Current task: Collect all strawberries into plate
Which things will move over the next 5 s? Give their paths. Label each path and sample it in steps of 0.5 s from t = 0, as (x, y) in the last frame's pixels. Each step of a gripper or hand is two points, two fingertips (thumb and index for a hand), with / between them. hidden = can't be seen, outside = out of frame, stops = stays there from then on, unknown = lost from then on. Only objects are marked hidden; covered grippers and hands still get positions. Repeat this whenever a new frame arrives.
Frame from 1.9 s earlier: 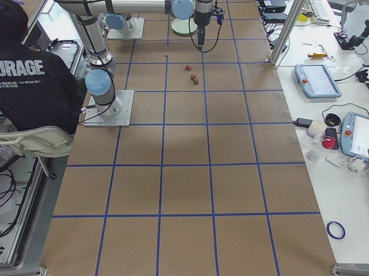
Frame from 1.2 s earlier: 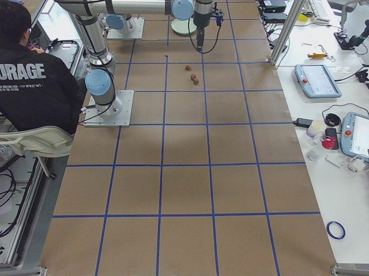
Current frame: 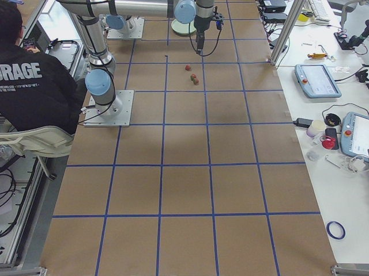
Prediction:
smartphone: (29, 45) hidden hidden hidden (37, 50) (39, 51) (42, 53) (43, 55) (45, 56) (40, 54) (34, 52)
human hand: (29, 49)/(36, 47) outside outside outside (37, 53)/(42, 52) outside outside outside (47, 62)/(52, 60) (40, 59)/(47, 57) (33, 57)/(41, 54)
robot's right gripper: (198, 43)/(198, 53) (197, 45)/(198, 55) (197, 45)/(197, 56) (197, 48)/(198, 59) (197, 51)/(197, 61) (201, 62)/(202, 73) (196, 70)/(197, 80) (193, 73)/(194, 82) (194, 76)/(194, 85) stops

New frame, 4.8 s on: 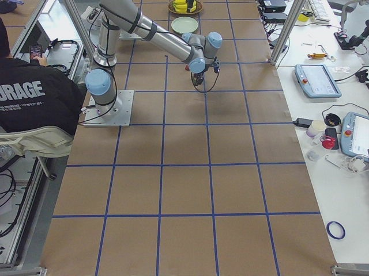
dark red-green strawberry: (196, 82) (196, 82) (196, 82) (196, 82) (196, 82) (196, 82) (196, 82) (196, 82) (196, 74) (197, 64) (197, 55)
robot's right gripper: (195, 77)/(195, 86) (195, 77)/(196, 85) (198, 75)/(197, 83) (198, 74)/(195, 82) (196, 76)/(192, 83) (196, 78)/(192, 84) (197, 78)/(193, 84) (196, 79)/(193, 84) (198, 80)/(196, 83) (205, 67)/(203, 70) (199, 51)/(198, 54)

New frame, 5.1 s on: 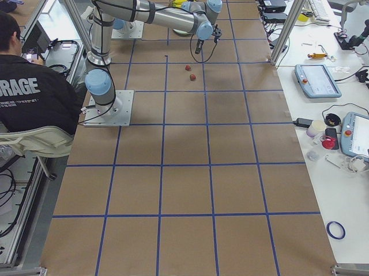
dark red-green strawberry: (197, 52) (193, 55) (189, 57) (188, 57) hidden hidden hidden hidden hidden (188, 57) (188, 57)
red strawberry: (193, 77) (193, 77) (193, 77) (193, 77) (193, 77) (193, 77) (193, 77) (196, 75) (199, 73) (199, 65) (197, 49)
robot's right gripper: (197, 50)/(196, 53) (191, 50)/(190, 54) (187, 55)/(187, 58) (189, 52)/(188, 58) (198, 49)/(197, 59) (198, 62)/(201, 73) (193, 71)/(196, 81) (191, 74)/(193, 83) (193, 76)/(194, 80) (202, 60)/(203, 63) (197, 44)/(198, 48)

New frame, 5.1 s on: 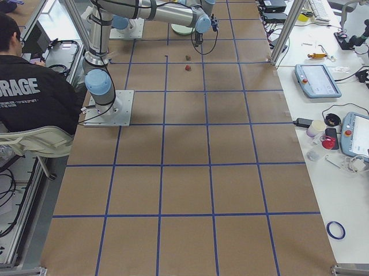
red strawberry: (196, 45) (191, 45) (191, 46) (190, 48) (190, 50) (190, 50) (190, 50) (190, 50) hidden hidden hidden
robot's right gripper: (195, 43)/(196, 46) (190, 43)/(190, 47) (189, 46)/(189, 50) (189, 46)/(190, 53) (192, 39)/(194, 49) (198, 42)/(201, 51) (193, 55)/(198, 65) (189, 61)/(194, 71) (187, 62)/(191, 73) (187, 65)/(190, 71) (190, 65)/(191, 69)

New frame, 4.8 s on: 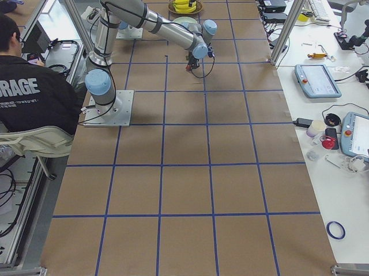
red strawberry: (188, 68) (193, 60) (197, 52) (200, 47) (197, 49) (193, 52) stops
robot's left gripper: outside/(190, 7) outside/(191, 7) outside/(191, 6) outside/(191, 5) outside/(190, 6) outside/(190, 7) outside/(190, 7) (187, 0)/(190, 8) (187, 3)/(190, 10) (189, 14)/(193, 21) (193, 26)/(197, 33)
robot's right gripper: (188, 66)/(190, 70) (198, 58)/(199, 62) (202, 49)/(204, 52) (198, 45)/(200, 48) (194, 47)/(195, 51) (192, 51)/(193, 54) (191, 48)/(194, 55) (194, 38)/(198, 48) (196, 33)/(200, 43) (197, 35)/(201, 46) (198, 40)/(202, 51)

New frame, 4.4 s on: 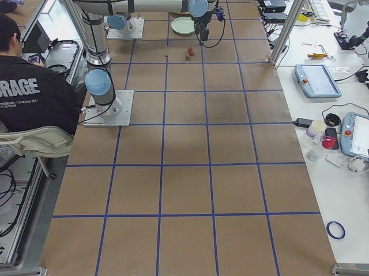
red strawberry: (190, 50) (190, 50) (190, 50) (190, 50) (190, 50) (190, 50) (191, 46) (191, 42) (192, 38) hidden hidden
smartphone: (34, 61) (34, 61) (34, 61) (34, 61) (34, 61) (34, 61) (34, 61) (35, 61) (37, 60) (45, 57) (43, 55)
human hand: (35, 64)/(42, 61) (35, 63)/(42, 61) (35, 63)/(42, 61) (36, 63)/(42, 61) (36, 63)/(42, 61) (36, 63)/(42, 61) (36, 63)/(42, 61) (36, 63)/(42, 61) (38, 63)/(45, 60) (46, 61)/(52, 58) (46, 58)/(52, 56)
robot's left gripper: (189, 12)/(193, 20) (192, 25)/(197, 32) (193, 35)/(195, 42) (192, 40)/(190, 47) (192, 44)/(187, 50) (191, 46)/(186, 50) (190, 48)/(187, 50) (191, 46)/(189, 48) (193, 32)/(191, 35) (189, 18)/(188, 20) (185, 19)/(183, 20)
robot's right gripper: (197, 35)/(201, 45) (198, 39)/(202, 50) (198, 42)/(202, 53) (198, 44)/(202, 55) (197, 46)/(201, 56) stops

